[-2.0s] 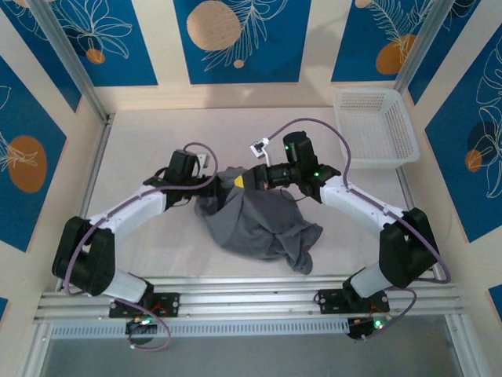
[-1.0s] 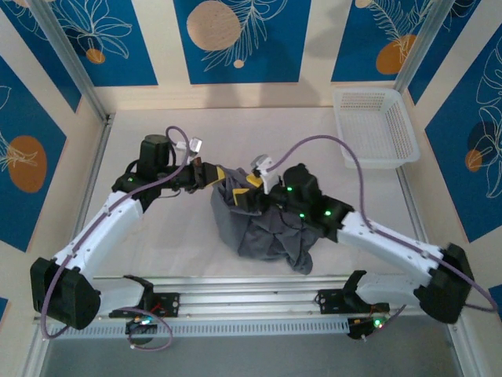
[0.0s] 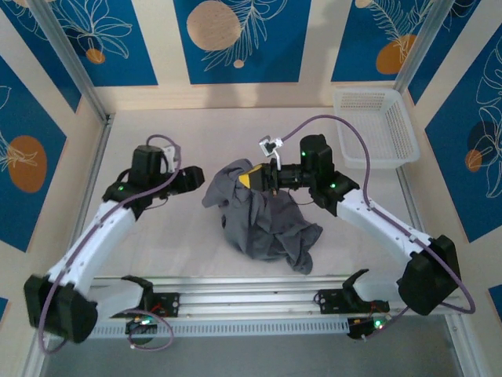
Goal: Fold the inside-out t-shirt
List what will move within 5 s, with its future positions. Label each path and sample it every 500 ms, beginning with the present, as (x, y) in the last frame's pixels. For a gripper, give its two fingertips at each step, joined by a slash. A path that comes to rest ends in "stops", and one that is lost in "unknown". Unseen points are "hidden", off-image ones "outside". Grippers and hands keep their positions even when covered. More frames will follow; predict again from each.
robot's left gripper: (187, 179)/(202, 176) (223, 189)/(233, 190) (196, 194)/(210, 192) (228, 171)/(242, 182) (246, 172)/(246, 172) (244, 166)/(244, 166) (244, 169)/(244, 169) (225, 167)/(225, 167) (222, 175)/(235, 188) (233, 163)/(247, 184) (252, 174)/(252, 174)
robot's right gripper: (240, 178)/(241, 178) (240, 169)/(240, 169) (258, 166)/(258, 166) (257, 166)/(257, 166) (258, 169)/(259, 169) (278, 178)/(284, 179) (251, 195)/(263, 195) (261, 180)/(262, 179) (267, 181)/(267, 181) (260, 184)/(260, 184) (275, 177)/(275, 177)

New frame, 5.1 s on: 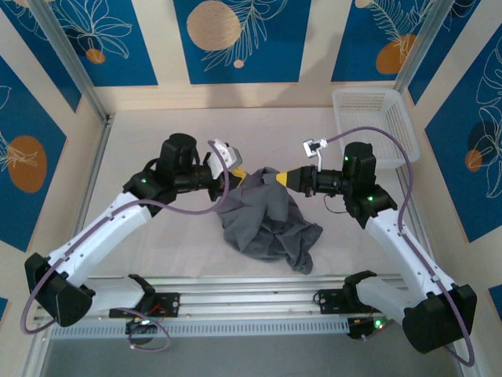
robot's left gripper: (244, 175)/(245, 176) (255, 169)/(265, 186) (258, 166)/(258, 166) (240, 157)/(240, 157) (241, 160)/(241, 160) (237, 159)/(237, 159) (232, 160)/(241, 160) (220, 190)/(233, 200) (232, 185)/(254, 197) (227, 174)/(230, 175) (239, 198)/(248, 201)
robot's right gripper: (277, 177)/(277, 177) (272, 187)/(272, 186) (282, 180)/(282, 180) (282, 191)/(290, 188) (240, 176)/(252, 163) (246, 167)/(247, 166) (250, 179)/(250, 179) (252, 176)/(252, 176) (250, 175)/(251, 175) (262, 176)/(262, 176) (263, 178)/(263, 178)

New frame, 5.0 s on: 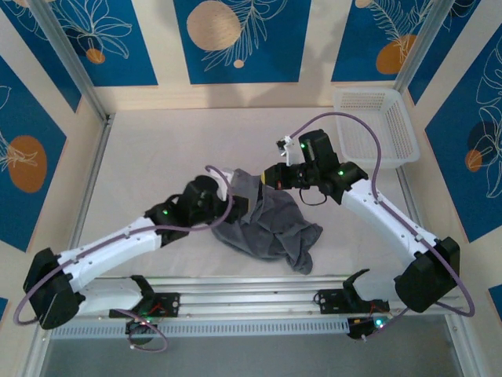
gray t-shirt: (260, 221) (260, 221) (260, 221) (260, 221) (236, 218) (217, 217) (214, 225) (211, 233) (207, 233) (200, 232) (202, 232)
robot's left gripper: (239, 198)/(247, 200) (238, 205)/(254, 211) (238, 202)/(256, 210) (238, 199)/(238, 199) (140, 164)/(140, 164) (156, 181)/(173, 173) (192, 183)/(214, 181) (179, 185)/(179, 185) (145, 207)/(158, 200) (215, 178)/(237, 181) (230, 179)/(230, 179)
robot's right gripper: (263, 178)/(263, 178) (263, 177)/(263, 177) (263, 177)/(263, 177) (265, 176)/(266, 176) (240, 171)/(248, 170) (276, 189)/(289, 193) (254, 195)/(261, 196) (219, 242)/(223, 240) (247, 189)/(257, 188) (256, 200)/(267, 200) (272, 198)/(282, 199)

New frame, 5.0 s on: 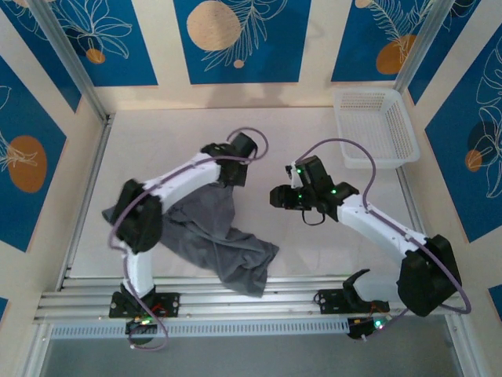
gray t-shirt: (202, 232) (252, 218) (254, 215) (254, 215) (253, 219) (254, 219) (254, 219) (253, 220) stops
robot's left gripper: (230, 178)/(231, 178) (229, 153)/(229, 153) (230, 185)/(230, 185) (222, 174)/(222, 174) (201, 178)/(214, 178) (235, 199)/(246, 205) (244, 197)/(244, 197) (238, 187)/(238, 187) (240, 183)/(240, 183) (236, 180)/(236, 180) (236, 173)/(237, 173)
robot's right gripper: (272, 198)/(282, 199) (293, 171)/(307, 171) (247, 213)/(261, 200) (244, 207)/(245, 207) (251, 197)/(251, 196) (250, 191)/(250, 190) (257, 187)/(258, 186) (269, 181)/(275, 182) (244, 196)/(256, 188) (263, 202)/(264, 201) (256, 201)/(267, 190)

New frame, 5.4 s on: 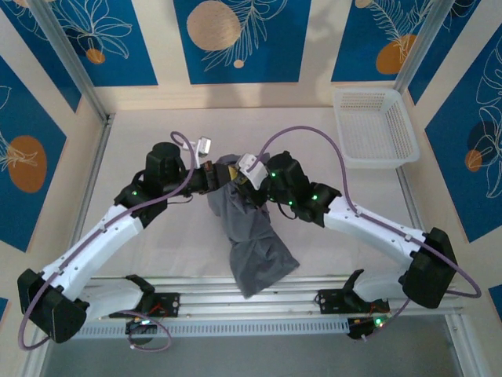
gray t-shirt: (249, 222) (249, 236) (251, 235) (250, 234) (250, 235) (250, 233) (250, 232) (249, 227) stops
robot's left gripper: (234, 173)/(235, 173) (203, 173)/(212, 172) (241, 192)/(252, 195) (223, 193)/(223, 193) (211, 193)/(225, 197) (222, 167)/(238, 189) (236, 153)/(249, 173) (237, 151)/(237, 151) (233, 149)/(233, 149) (226, 154)/(226, 154) (226, 151)/(226, 151)
robot's right gripper: (239, 181)/(239, 181) (248, 192)/(248, 192) (251, 187)/(251, 187) (270, 174)/(270, 174) (265, 175)/(265, 175) (262, 176)/(262, 176) (261, 176)/(261, 176) (265, 175)/(266, 175) (257, 172)/(264, 167) (226, 170)/(240, 162) (217, 159)/(235, 150)

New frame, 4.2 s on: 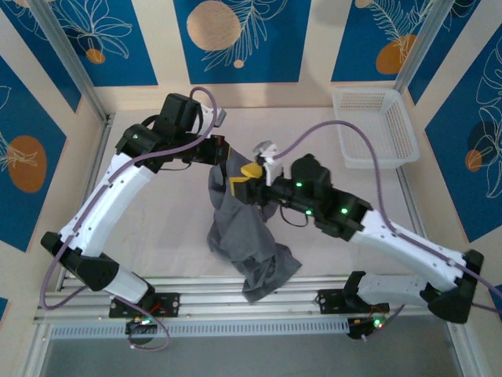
robot's left gripper: (228, 152)/(228, 152) (226, 154)/(226, 154) (218, 148)/(218, 148) (214, 150)/(214, 150) (221, 154)/(221, 154) (221, 154)/(221, 154) (219, 155)/(219, 155) (220, 156)/(220, 156) (220, 156)/(220, 156) (220, 156)/(220, 156) (200, 176)/(209, 177)
robot's right gripper: (232, 180)/(243, 170) (227, 161)/(242, 153) (238, 161)/(249, 157) (261, 185)/(262, 185) (228, 168)/(241, 160) (213, 163)/(229, 151) (253, 164)/(255, 163) (228, 182)/(244, 174) (220, 170)/(238, 160) (250, 163)/(253, 162) (243, 170)/(244, 170)

